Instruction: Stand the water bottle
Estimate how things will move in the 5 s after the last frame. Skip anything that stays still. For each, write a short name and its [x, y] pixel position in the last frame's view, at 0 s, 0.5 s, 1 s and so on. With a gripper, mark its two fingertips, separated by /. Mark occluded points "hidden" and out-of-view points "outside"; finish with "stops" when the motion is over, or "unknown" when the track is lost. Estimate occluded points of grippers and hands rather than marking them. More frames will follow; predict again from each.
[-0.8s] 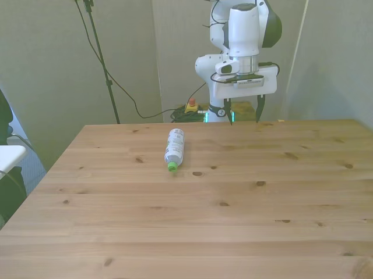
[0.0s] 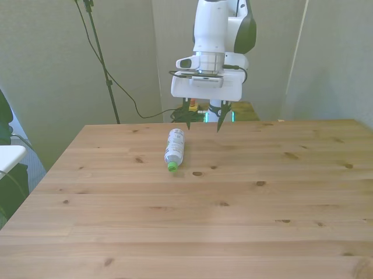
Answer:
white water bottle with green cap: [175, 149] [175, 149] [175, 149] [175, 149] [175, 149] [173, 149] [168, 149] [164, 149] [157, 152] [146, 167] [140, 181]
white robot gripper with black fingers: [189, 130]/[217, 132] [170, 146]/[198, 151] [166, 163]/[194, 169] [164, 168]/[191, 173] [165, 171]/[186, 176] [158, 167]/[175, 171] [146, 157]/[159, 162] [134, 148]/[143, 154] [124, 142]/[133, 149] [114, 146]/[120, 154] [110, 156]/[115, 166]

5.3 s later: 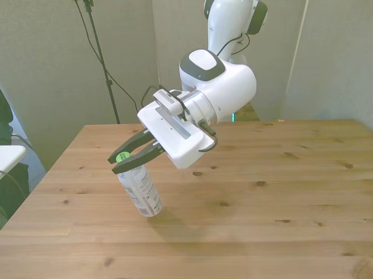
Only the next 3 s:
white water bottle with green cap: [139, 186] [136, 195] [133, 204] [133, 202] [139, 199] stops
white robot gripper with black fingers: [109, 162]/[114, 171] [107, 168]/[111, 179] [106, 175]/[109, 186] [105, 172]/[109, 184] [104, 167]/[111, 187] [115, 117]/[132, 133] [143, 95]/[173, 108]

